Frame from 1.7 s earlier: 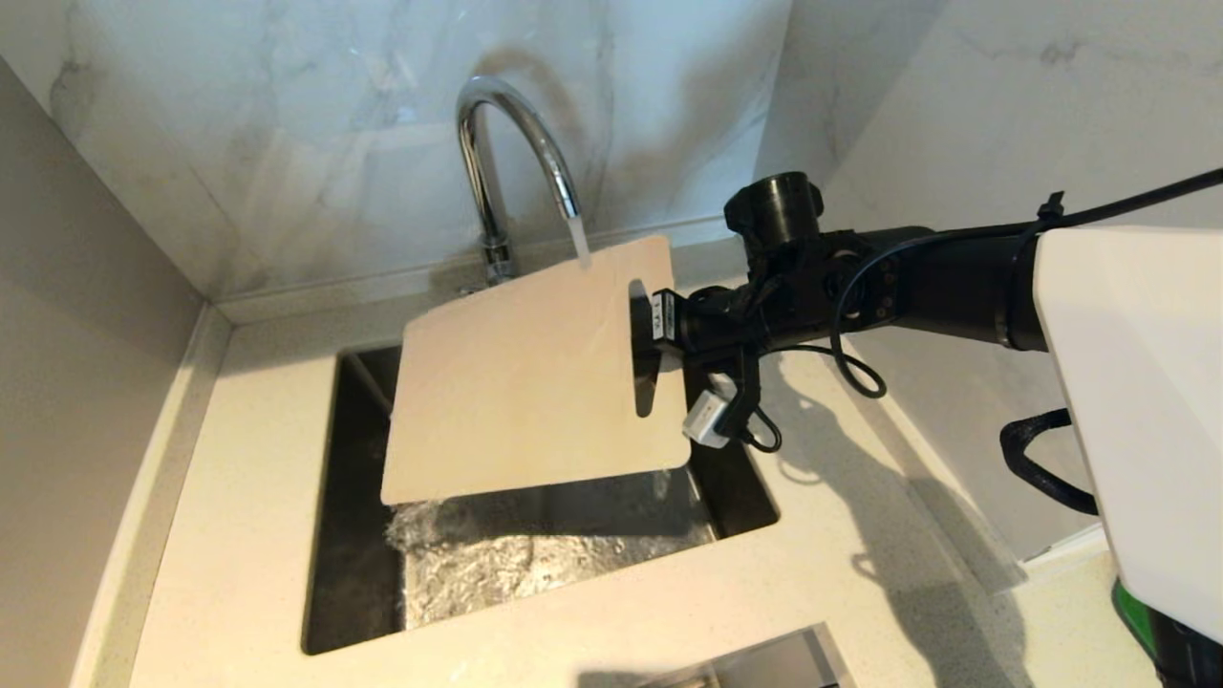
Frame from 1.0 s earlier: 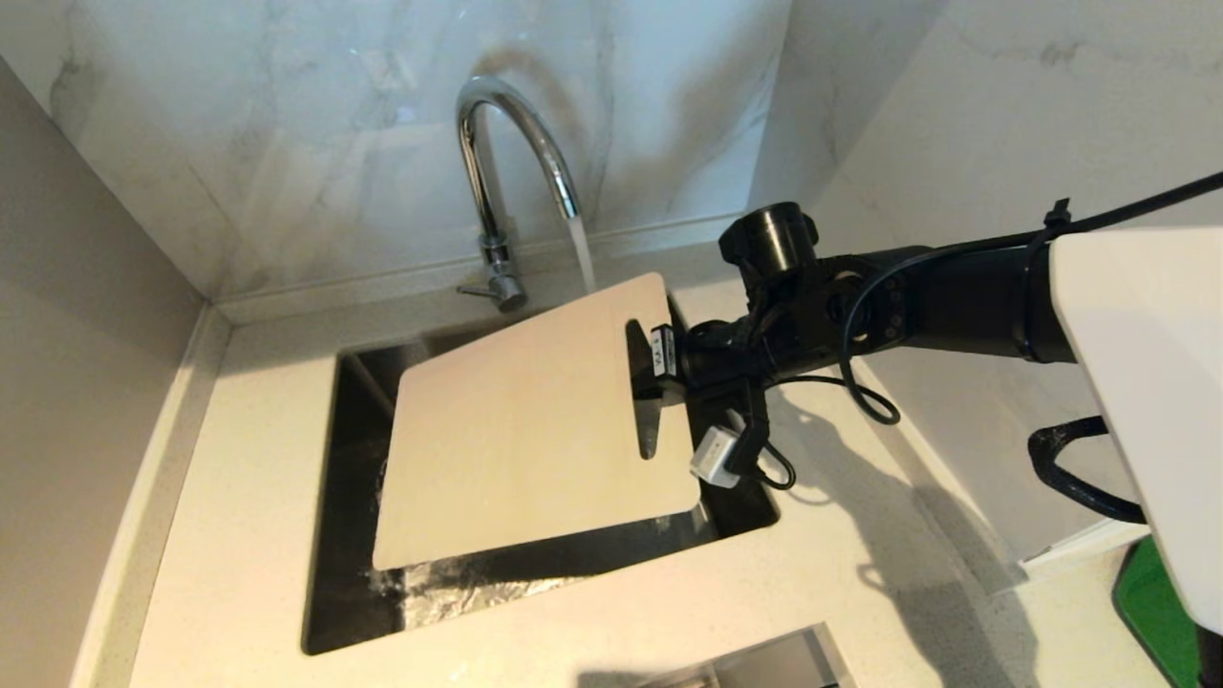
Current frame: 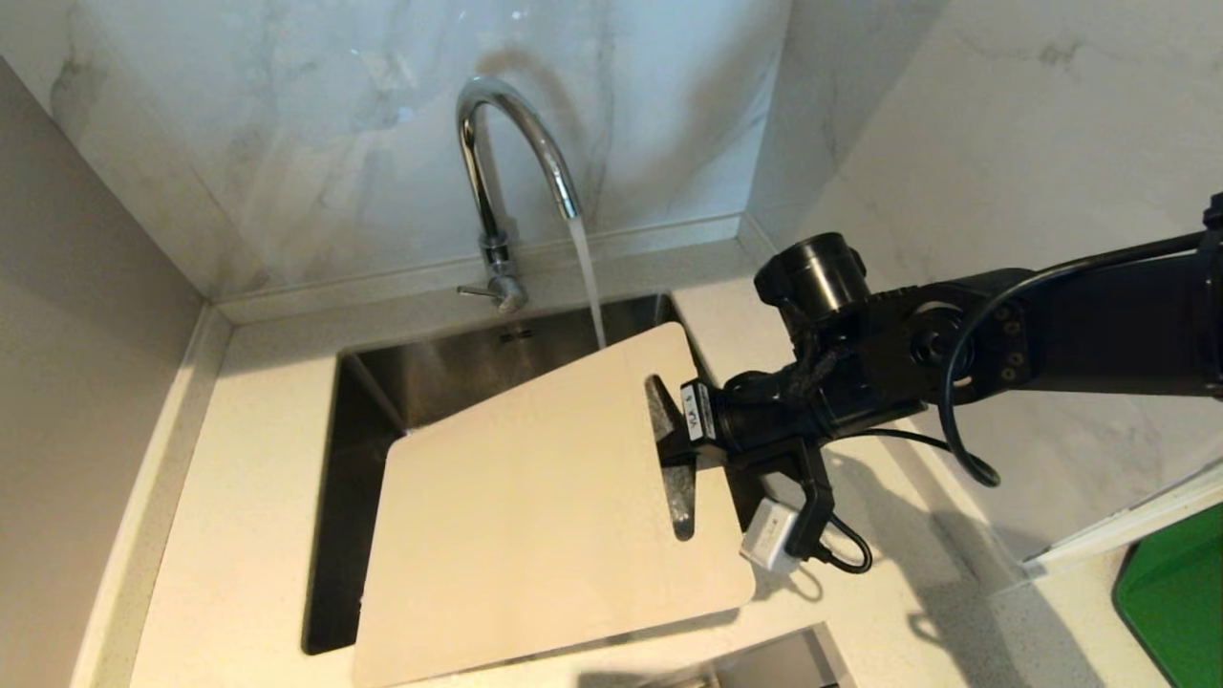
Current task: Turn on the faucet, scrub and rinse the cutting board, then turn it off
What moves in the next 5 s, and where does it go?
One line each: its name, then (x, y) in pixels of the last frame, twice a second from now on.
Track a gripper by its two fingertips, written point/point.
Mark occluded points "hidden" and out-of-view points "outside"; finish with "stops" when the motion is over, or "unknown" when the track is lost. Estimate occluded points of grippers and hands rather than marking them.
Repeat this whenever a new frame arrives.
beige cutting board: (547, 514) (554, 543) (558, 558) (560, 550) (558, 548) (555, 548) (552, 550) (547, 547) (548, 550) (557, 559) (565, 562)
yellow and green sponge: hidden hidden hidden hidden hidden hidden (53, 379) (144, 394) (303, 363) (467, 375) (543, 422)
robot's left gripper: outside outside outside outside outside outside (47, 385)/(50, 385) (154, 405)/(156, 404) (307, 382)/(309, 381) (472, 383)/(474, 382) (549, 424)/(551, 423)
robot's right gripper: (657, 462)/(650, 459) (670, 498)/(663, 496) (675, 509)/(668, 507) (677, 503)/(670, 501) (676, 500)/(669, 498) (674, 500)/(667, 498) (674, 500)/(667, 498) (671, 497)/(664, 495) (672, 500)/(665, 498) (679, 511)/(672, 509) (684, 513)/(677, 511)

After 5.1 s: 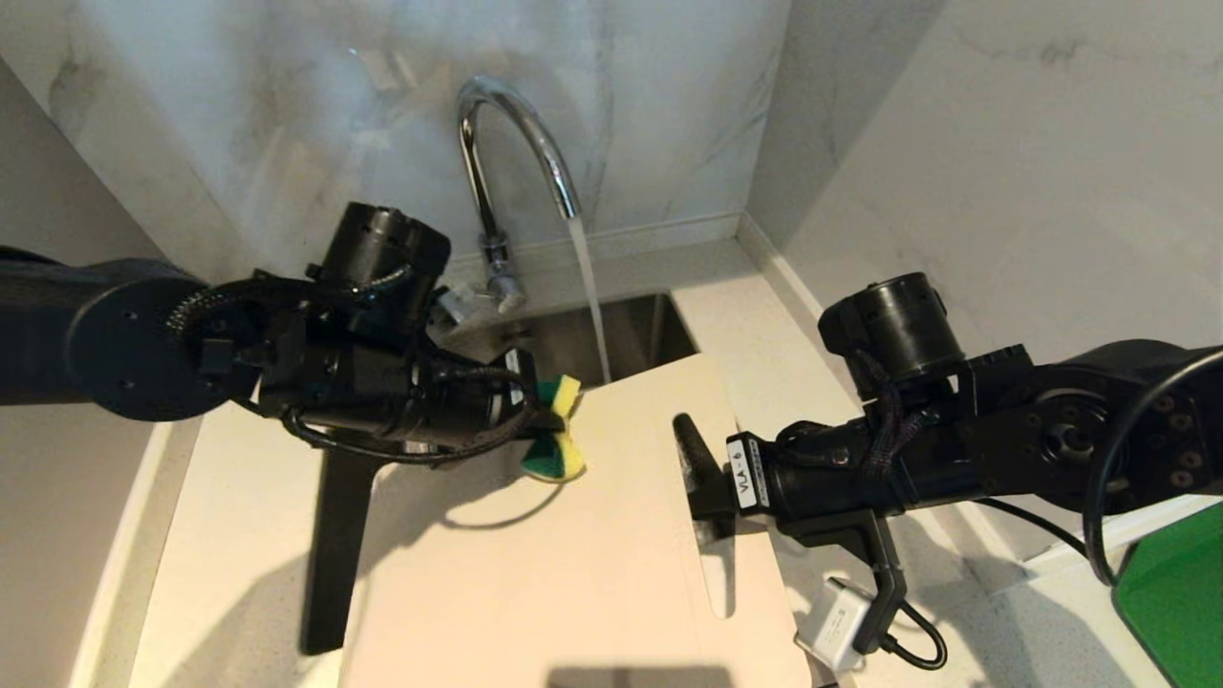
beige cutting board: (566, 562) (573, 558) (578, 554) (570, 551) (562, 547) (556, 545) (574, 550) (583, 549) (584, 545) (578, 533) (556, 520)
yellow and green sponge: (552, 428) (509, 463) (471, 490) (462, 464) (454, 439) (490, 444) (589, 518) (544, 555) (461, 569) (382, 567) (323, 506)
robot's left gripper: (553, 433)/(555, 432) (519, 472)/(521, 471) (455, 504)/(457, 503) (370, 521)/(371, 520) (325, 427)/(327, 425) (497, 456)/(499, 455) (593, 531)/(596, 531) (535, 563)/(537, 562) (449, 575)/(451, 574) (379, 589)/(381, 588) (325, 516)/(327, 514)
robot's right gripper: (684, 513)/(677, 511) (685, 511)/(678, 510) (678, 494)/(673, 492) (680, 493)/(674, 491) (682, 494)/(675, 491) (682, 492)/(676, 490) (683, 495)/(677, 492) (683, 492)/(678, 489) (681, 486)/(676, 484) stops

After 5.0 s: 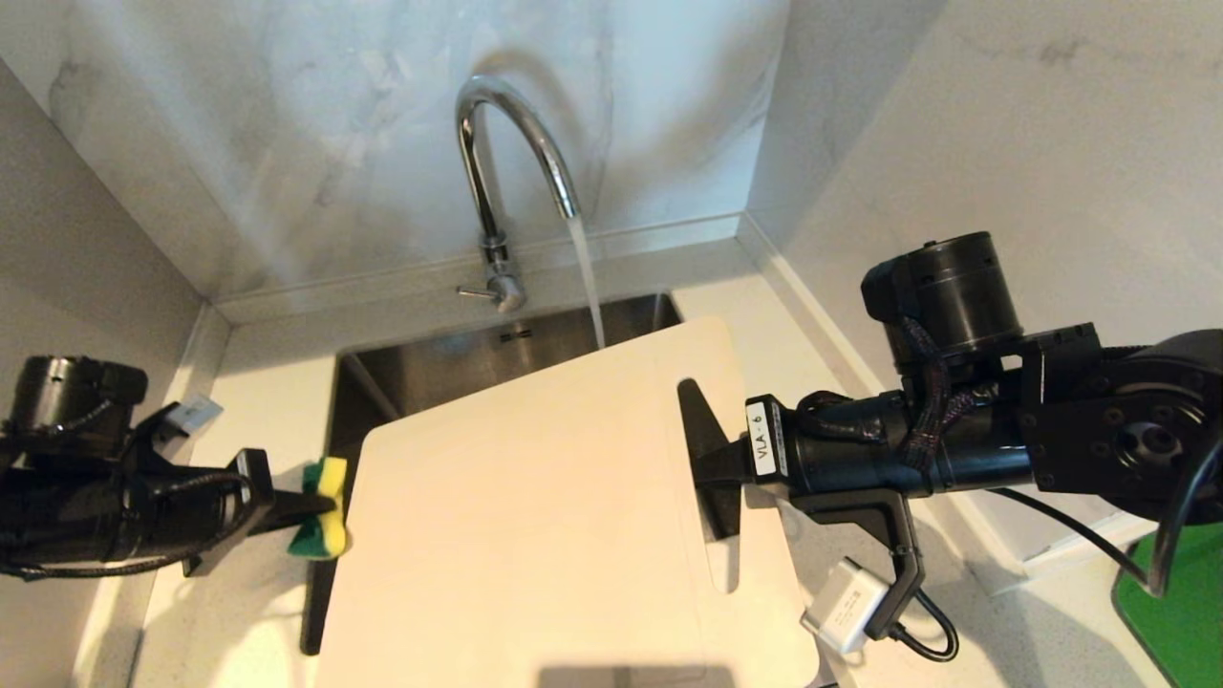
beige cutting board: (556, 520) (546, 506) (545, 499) (560, 500) (575, 500) (580, 502) (576, 504) (563, 510) (554, 510) (553, 511) (569, 514)
yellow and green sponge: (323, 506) (363, 448) (529, 566) (519, 598) (509, 629) (455, 654) (378, 659) (315, 621) (319, 491) (419, 467) (543, 560)
robot's left gripper: (325, 516)/(327, 514) (367, 453)/(369, 451) (531, 575)/(533, 575) (572, 637)/(575, 637) (530, 646)/(533, 646) (439, 686)/(441, 686) (374, 680)/(376, 680) (322, 633)/(324, 632) (311, 481)/(313, 480) (434, 477)/(437, 476) (537, 566)/(539, 566)

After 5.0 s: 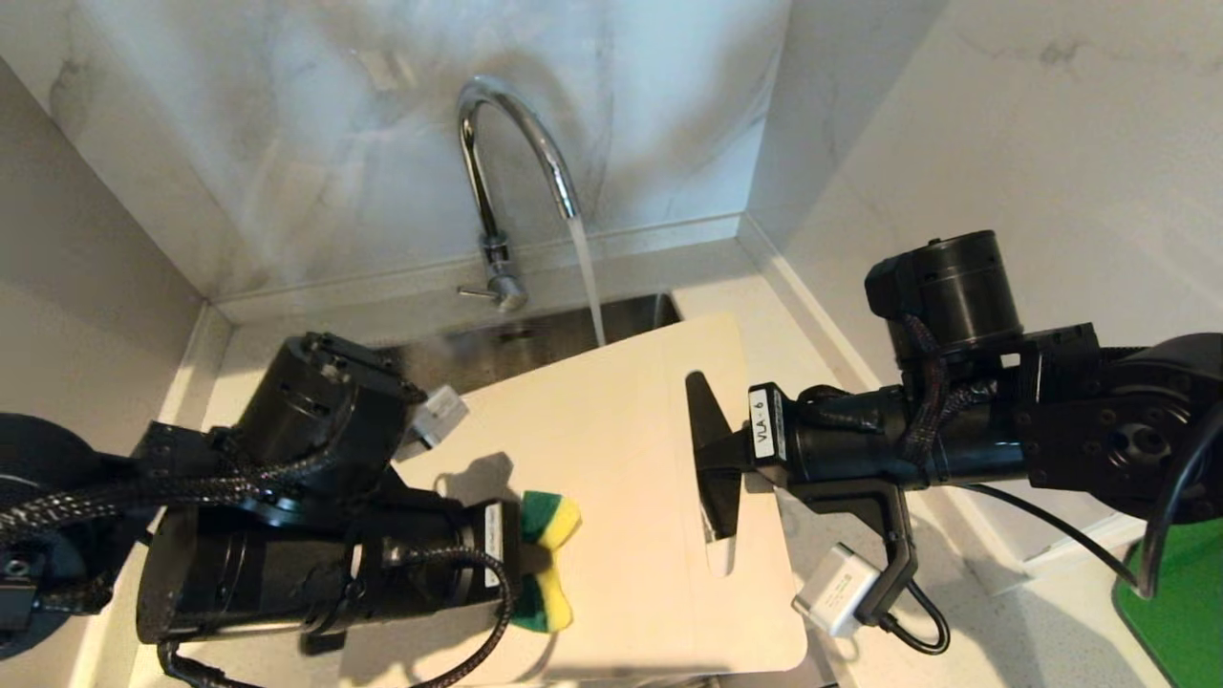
beige cutting board: (569, 514) (572, 505) (575, 496) (557, 499) (571, 528) (588, 521) (602, 500) (616, 465) (628, 414) (629, 397) (629, 400)
yellow and green sponge: (543, 560) (464, 576) (386, 592) (308, 536) (265, 409) (282, 349) (317, 316) (344, 294) (353, 292) stops
robot's left gripper: (537, 566)/(539, 566) (477, 606)/(479, 606) (394, 610)/(396, 609) (304, 554)/(305, 553) (263, 423)/(264, 421) (300, 323)/(301, 321) (329, 307)/(330, 305) (350, 304)/(351, 302) (361, 304)/(362, 302) stops
robot's right gripper: (686, 466)/(680, 462) (682, 452)/(677, 448) (683, 453)/(678, 449) (686, 458)/(682, 455) (705, 482)/(699, 478) (724, 471)/(719, 467) (717, 469)/(712, 466) (728, 430)/(721, 427) (728, 380)/(721, 376) (722, 365)/(715, 362) (725, 360)/(719, 357)

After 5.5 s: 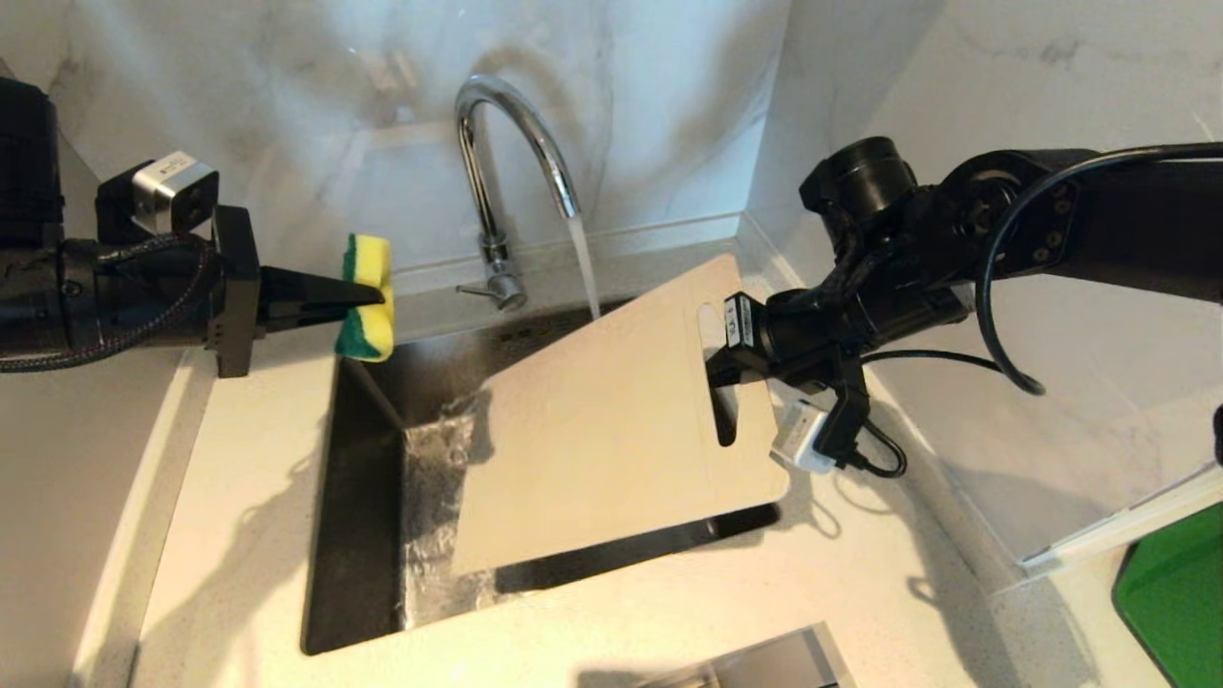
beige cutting board: (611, 424) (596, 457) (585, 462) (585, 467) (602, 467) (618, 465) (617, 454) (604, 448) (598, 461) (604, 457) (611, 453)
yellow and green sponge: (365, 296) (413, 334) (481, 388) (513, 413) (505, 423) (483, 453) (440, 460) (395, 411) (390, 292) (473, 302) (556, 312)
robot's left gripper: (372, 309)/(373, 307) (418, 346)/(419, 344) (493, 411)/(495, 409) (519, 420)/(520, 419) (503, 432)/(505, 431) (484, 460)/(485, 459) (433, 467)/(434, 466) (403, 418)/(403, 417) (397, 305)/(398, 303) (522, 280)/(523, 277) (572, 320)/(574, 318)
robot's right gripper: (710, 383)/(703, 380) (697, 420)/(689, 418) (683, 414)/(675, 411) (677, 416)/(668, 413) (687, 412)/(679, 410) (694, 405)/(686, 402) (700, 394)/(692, 391) (705, 403)/(697, 400) (703, 407)/(695, 404) (705, 394)/(696, 391) (712, 393)/(703, 389)

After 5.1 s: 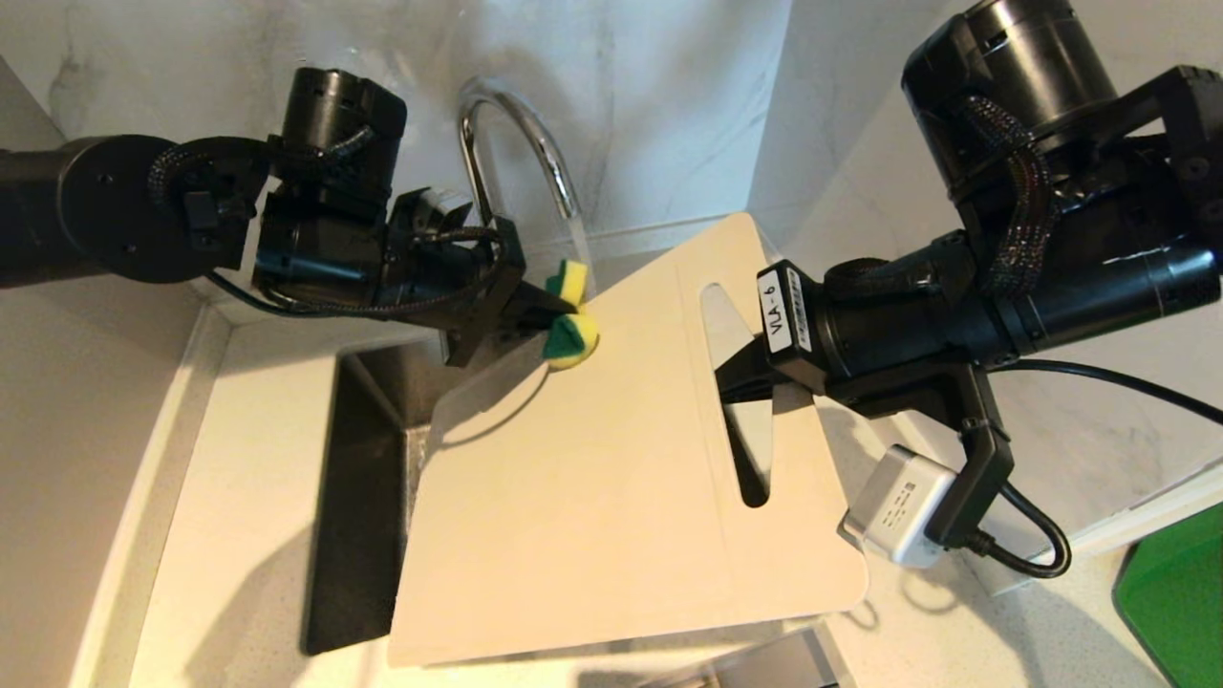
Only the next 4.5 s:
beige cutting board: (611, 453) (613, 446) (614, 439) (609, 435) (602, 428) (612, 416) (661, 411) (762, 432) (862, 454) (880, 450)
yellow and green sponge: (568, 313) (499, 366) (429, 420) (355, 424) (295, 387) (261, 371) (257, 382) (268, 388) (279, 395) (293, 406)
robot's left gripper: (568, 327)/(569, 325) (501, 378)/(503, 377) (433, 426)/(434, 424) (352, 441)/(353, 440) (294, 391)/(296, 390) (267, 386)/(268, 384) (265, 393)/(267, 391) (273, 398)/(275, 396) (281, 403)/(283, 401) (300, 417)/(302, 416)
robot's right gripper: (712, 392)/(704, 388) (713, 387)/(705, 383) (716, 383)/(708, 379) (722, 381)/(714, 377) (728, 379)/(720, 375) (749, 371)/(741, 366) (828, 354)/(823, 343) (957, 409)/(953, 398) (1043, 449)/(1043, 437) (991, 494)/(991, 483)

